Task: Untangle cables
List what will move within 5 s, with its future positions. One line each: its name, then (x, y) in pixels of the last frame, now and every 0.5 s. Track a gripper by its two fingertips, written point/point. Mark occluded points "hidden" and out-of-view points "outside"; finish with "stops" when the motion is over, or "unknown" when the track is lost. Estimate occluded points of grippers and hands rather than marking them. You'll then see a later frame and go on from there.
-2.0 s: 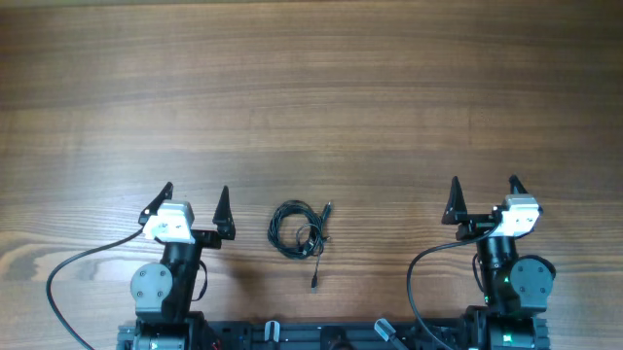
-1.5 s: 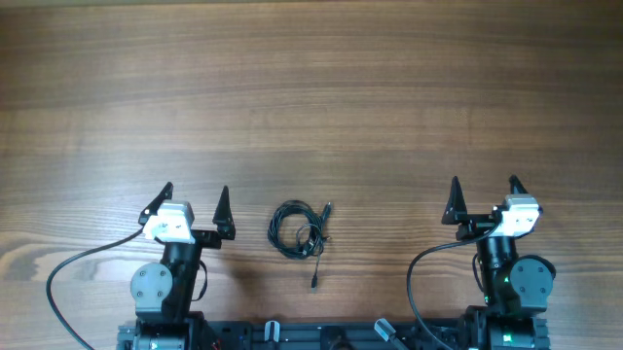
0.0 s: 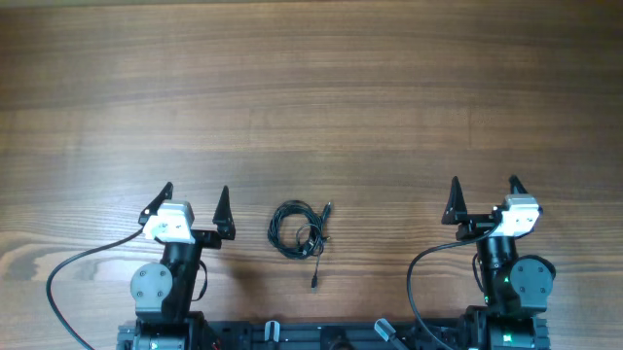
robot's left gripper: (173, 183)/(225, 187) (173, 183)/(225, 187) (173, 183)/(225, 187) (173, 184)/(224, 186) (164, 183)/(216, 184) (162, 174)/(216, 171) (200, 153)/(247, 158) (205, 159)/(251, 163) (225, 190)/(271, 195) (244, 213)/(291, 222) (253, 212)/(298, 221)

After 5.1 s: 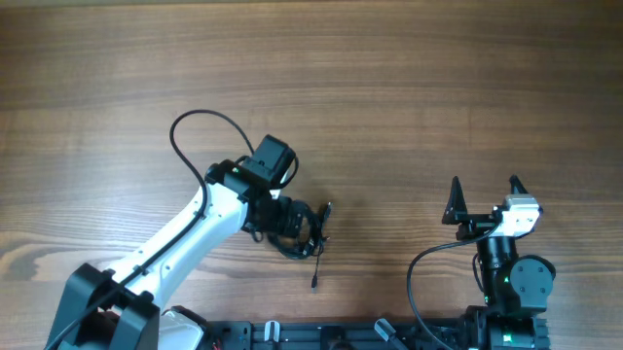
tangled black cable bundle: (300, 232) (300, 232) (300, 232) (298, 226) (296, 213) (295, 179) (294, 158) (313, 152) (344, 152) (373, 153) (376, 153)
robot's left gripper: (248, 218)/(293, 228) (242, 220)/(286, 230) (247, 223)/(281, 229) (254, 218)/(280, 223) (269, 216)/(269, 216) (262, 162)/(263, 162) (256, 151)/(257, 151) (279, 142)/(280, 142) (303, 136)/(304, 136) (348, 144)/(348, 144) (349, 143)/(349, 143)
robot's right gripper: (455, 178)/(509, 178) (455, 178)/(509, 178) (455, 178)/(509, 178) (455, 178)/(509, 178) (455, 178)/(509, 178) (459, 177)/(514, 178) (440, 181)/(489, 173) (425, 194)/(472, 168) (420, 176)/(462, 153) (410, 196)/(436, 158) (416, 190)/(424, 175)

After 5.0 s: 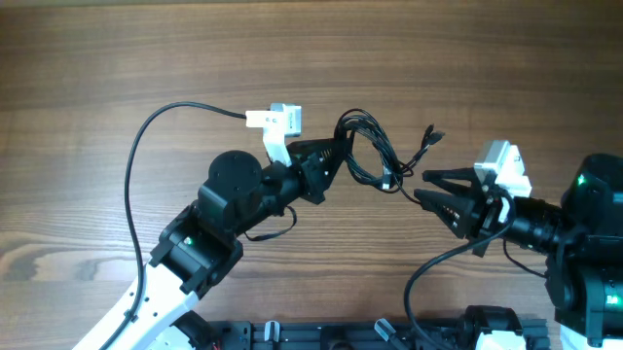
tangled black cable bundle: (376, 153) (384, 161) (392, 166) (399, 160) (416, 175) (469, 191) (521, 206) (460, 187) (411, 172) (410, 175) (398, 165)
robot's left gripper: (349, 143)/(349, 143) (357, 149)/(357, 149) (364, 153)/(364, 153) (364, 153)/(365, 153) (371, 159)/(371, 160) (370, 159)/(370, 160) (332, 135)/(332, 135) (328, 144)/(340, 147) (361, 165)/(374, 179) (364, 169)/(392, 208) (361, 175)/(381, 230)
robot's right gripper: (416, 190)/(424, 175) (415, 193)/(422, 175) (418, 187)/(418, 186) (464, 161)/(464, 160) (476, 169)/(476, 169) (488, 172)/(489, 172) (521, 174)/(522, 174) (466, 155)/(466, 155) (441, 161)/(441, 161) (437, 154)/(437, 154) (424, 143)/(425, 142)

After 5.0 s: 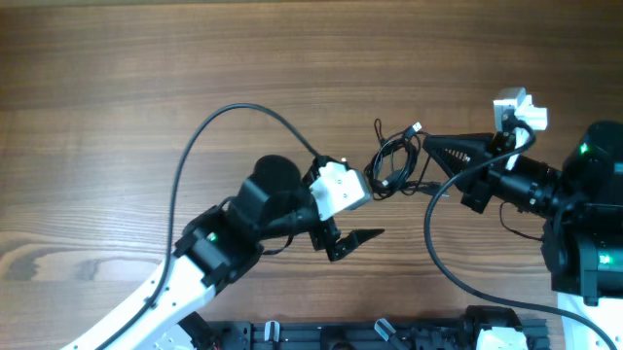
tangled black cable bundle: (398, 165) (399, 164) (386, 156) (367, 146) (348, 140) (374, 160) (385, 171) (374, 163) (336, 141) (355, 147) (381, 146)
robot's left gripper: (360, 175)/(381, 230) (372, 163)/(388, 206) (382, 183)/(382, 183) (347, 144)/(347, 144) (334, 135)/(334, 135) (365, 152)/(365, 152) (378, 167)/(378, 167) (353, 144)/(353, 144) (328, 127)/(328, 127) (333, 120)/(333, 120) (369, 125)/(369, 125)
robot's right gripper: (425, 142)/(425, 141) (418, 152)/(419, 152) (418, 153)/(418, 153) (422, 152)/(422, 152) (414, 161)/(443, 150) (412, 160)/(442, 152) (436, 164)/(478, 171) (450, 170)/(496, 180) (439, 172)/(486, 177) (402, 177)/(424, 157) (401, 178)/(415, 157)

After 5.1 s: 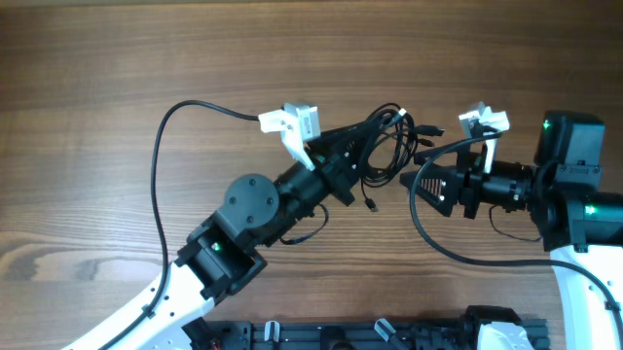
tangled black cable bundle: (388, 146) (394, 148) (398, 146) (403, 145) (389, 150) (386, 146) (388, 145) (391, 141) (393, 141) (372, 142) (356, 140)
robot's left gripper: (376, 125)/(376, 125) (381, 127)/(381, 127) (382, 128)/(382, 128) (391, 137)/(391, 137) (392, 139)/(392, 139) (383, 129)/(383, 129) (385, 125)/(385, 125) (387, 128)/(387, 128) (393, 132)/(393, 132) (349, 120)/(349, 120) (314, 114)/(314, 114)
robot's right gripper: (403, 176)/(414, 159) (408, 167)/(409, 166) (423, 161)/(424, 161) (436, 157)/(440, 158) (426, 155)/(452, 159) (413, 165)/(444, 161) (411, 158)/(442, 152) (413, 130)/(445, 133) (421, 122)/(455, 135) (427, 129)/(465, 146) (430, 133)/(470, 151)

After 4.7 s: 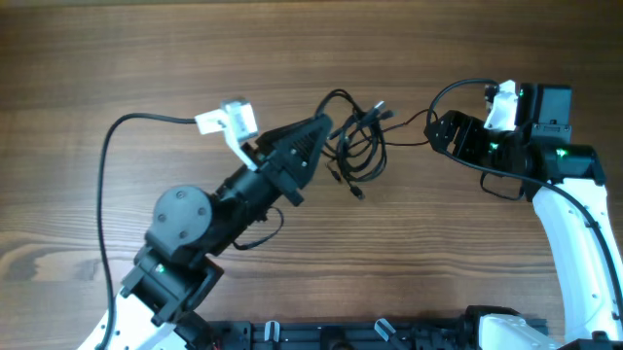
tangled black cable bundle: (359, 142) (354, 138) (346, 131) (338, 122) (327, 128) (258, 160) (319, 159) (303, 185) stops
robot's left gripper: (325, 117)/(325, 117) (313, 114)/(313, 114) (293, 100)/(293, 100) (259, 87)/(259, 87) (225, 90)/(225, 90) (266, 109)/(267, 109) (331, 118)/(331, 118) (278, 146)/(308, 142) (268, 164)/(310, 158) (281, 172)/(321, 190) (296, 188)/(322, 224)
robot's right gripper: (428, 130)/(466, 148) (433, 134)/(472, 153) (450, 134)/(490, 158) (475, 136)/(513, 164) (487, 142)/(523, 173) (473, 141)/(509, 164) (467, 148)/(503, 167) stops

